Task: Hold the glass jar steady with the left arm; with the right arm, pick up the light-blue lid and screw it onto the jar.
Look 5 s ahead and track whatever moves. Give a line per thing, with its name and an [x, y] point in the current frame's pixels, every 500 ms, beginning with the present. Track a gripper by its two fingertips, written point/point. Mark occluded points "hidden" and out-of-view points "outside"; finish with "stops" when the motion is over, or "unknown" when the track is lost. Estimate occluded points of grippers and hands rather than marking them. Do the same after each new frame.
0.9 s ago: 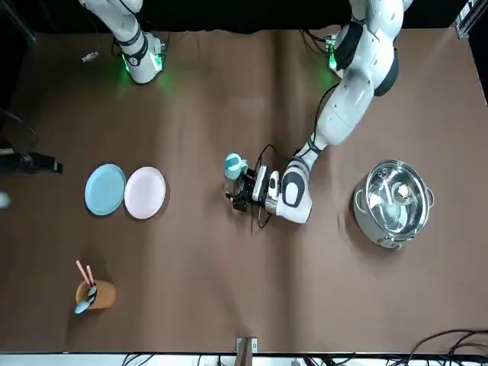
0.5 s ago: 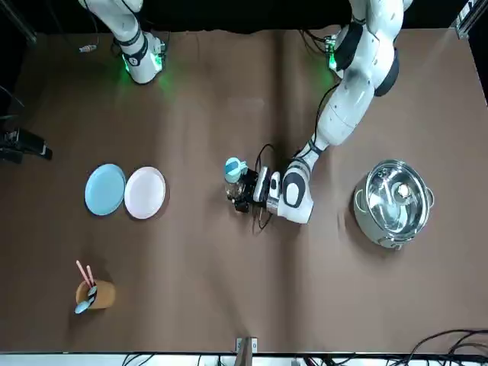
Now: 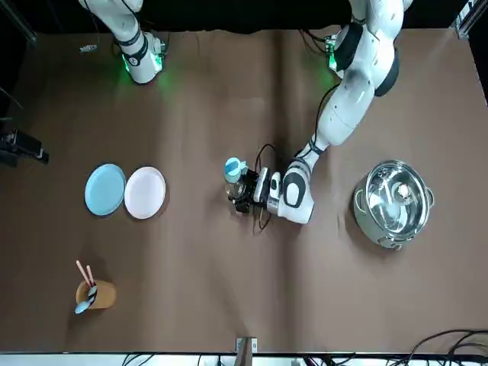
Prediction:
right gripper: [233, 182]/[228, 198] [234, 184]/[230, 200] [240, 185]/[235, 206] [247, 185]/[242, 212] [256, 188]/[252, 219] [264, 189]/[262, 222] [274, 189]/[276, 223] [283, 189]/[290, 223] [292, 189]/[307, 214] [326, 181]/[347, 202] [353, 176]/[377, 193]

